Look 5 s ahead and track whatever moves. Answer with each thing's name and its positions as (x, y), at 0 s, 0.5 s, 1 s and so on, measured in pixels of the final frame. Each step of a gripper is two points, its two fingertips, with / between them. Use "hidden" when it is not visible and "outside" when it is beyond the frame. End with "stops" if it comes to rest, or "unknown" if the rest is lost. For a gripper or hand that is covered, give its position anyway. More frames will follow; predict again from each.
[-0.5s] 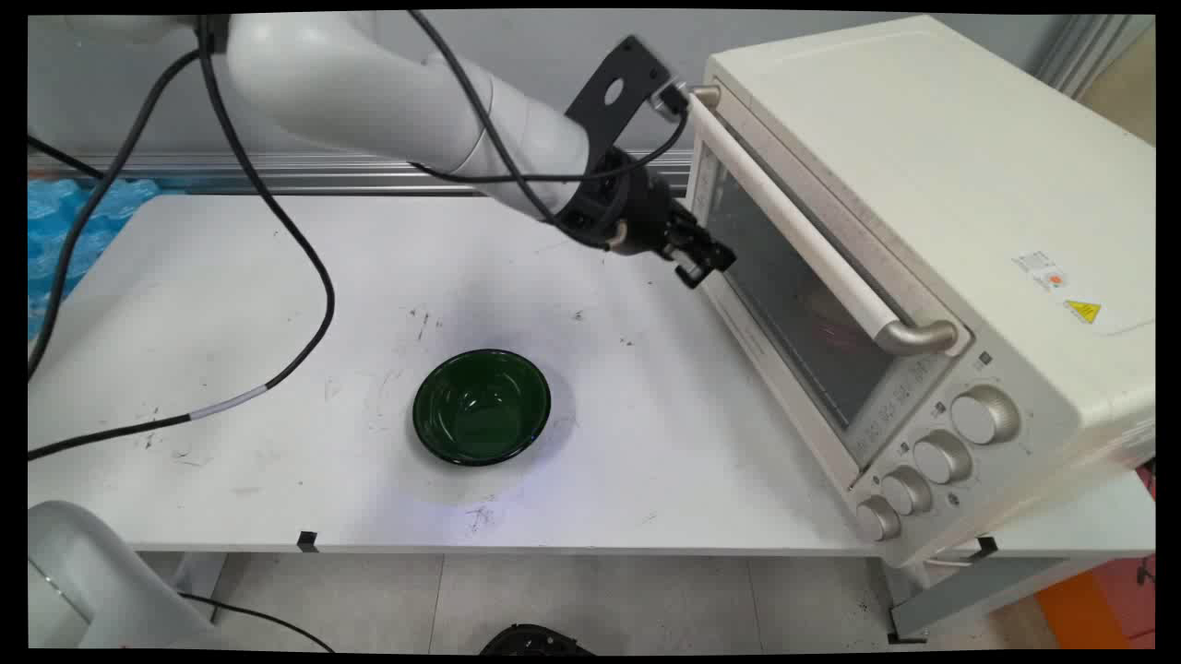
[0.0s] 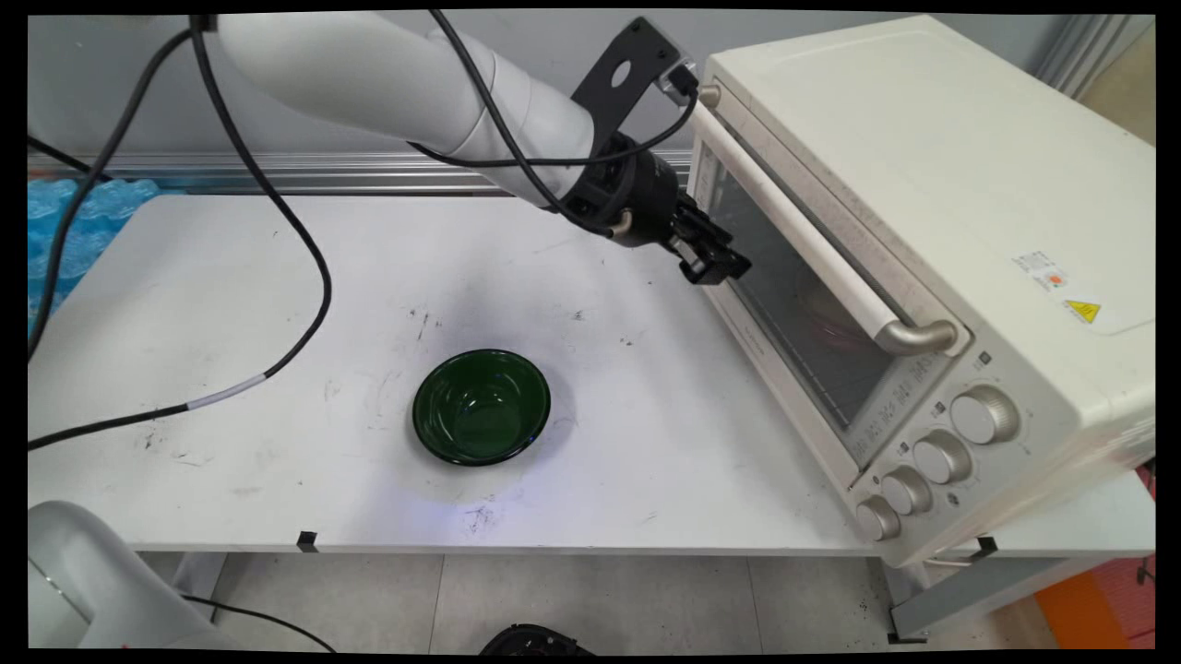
black two-finger gripper: (710, 280)/(745, 266) (695, 292)/(722, 279) (680, 303)/(698, 292) (646, 316)/(661, 304) (603, 332)/(618, 317) (568, 338)/(584, 322) (558, 341)/(575, 324) (555, 343)/(572, 326) (552, 345)/(568, 328) (618, 301)/(635, 287) (693, 264)/(709, 252)

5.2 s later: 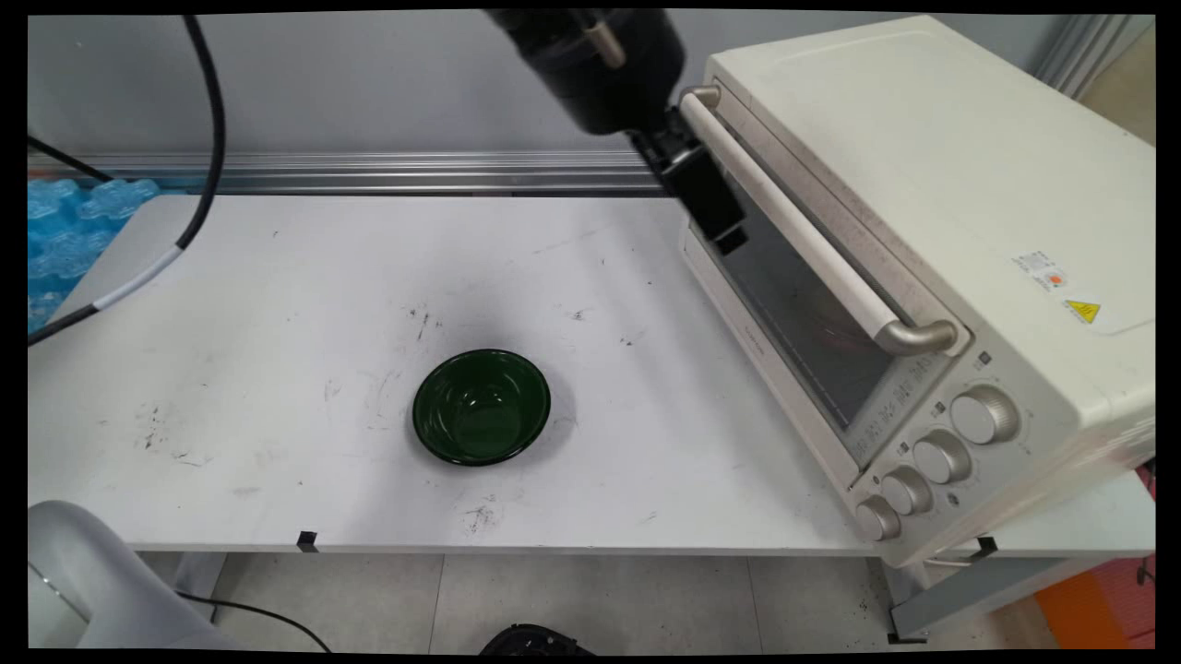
white oven door with glass and handle: (799, 280) (799, 280) (799, 280) (799, 280) (795, 282) (788, 285) (773, 293) (754, 305) (734, 318) (713, 335) (696, 350)
black two-finger gripper: (725, 251)/(740, 240) (782, 233)/(795, 220) (805, 219)/(819, 206) (803, 207)/(819, 195) (793, 212)/(810, 201) (781, 226)/(798, 215) (753, 247)/(769, 237) (716, 272)/(733, 263) (684, 303)/(701, 294) (643, 339)/(668, 328) (607, 365)/(637, 354)

